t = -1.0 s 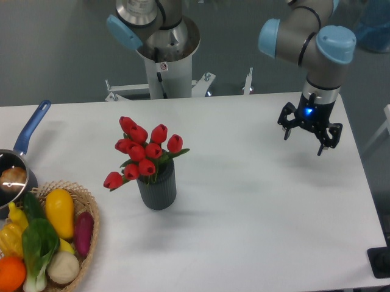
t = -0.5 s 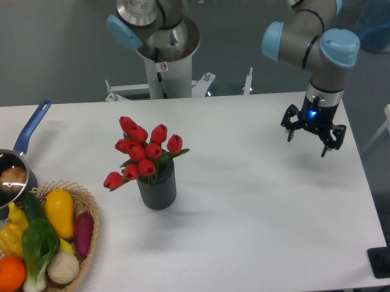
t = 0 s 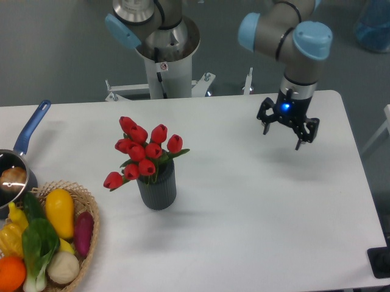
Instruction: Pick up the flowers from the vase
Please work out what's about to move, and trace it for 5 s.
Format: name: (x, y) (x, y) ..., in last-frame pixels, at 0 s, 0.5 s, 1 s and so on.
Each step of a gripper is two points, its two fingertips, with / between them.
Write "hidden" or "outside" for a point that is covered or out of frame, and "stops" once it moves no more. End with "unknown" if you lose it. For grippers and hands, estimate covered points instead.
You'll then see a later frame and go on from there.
bunch of red tulips: (146, 153) (146, 153) (146, 153) (146, 153) (146, 153) (143, 154) (147, 159) (149, 149) (164, 126) (171, 112) (184, 102)
dark grey ribbed vase: (157, 182) (157, 182) (157, 182) (157, 182) (157, 182) (154, 181) (164, 183) (166, 184) (174, 183) (182, 181) (180, 180)
gripper: (295, 147)/(265, 133) (271, 145)/(242, 130) (255, 138)/(226, 123) (198, 156)/(171, 135) (174, 162)/(148, 138) (160, 169)/(141, 148) (156, 162)/(156, 162) (157, 155)/(157, 155) (174, 133)/(174, 133) (182, 120)/(180, 119) (186, 111)/(184, 110)

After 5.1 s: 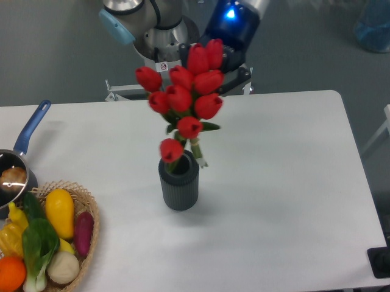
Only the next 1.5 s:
bunch of red tulips: (185, 100) (277, 114) (311, 147) (321, 157)
gripper: (190, 110)/(188, 110) (277, 117)/(276, 117) (320, 140)/(320, 140) (331, 143)/(329, 143)

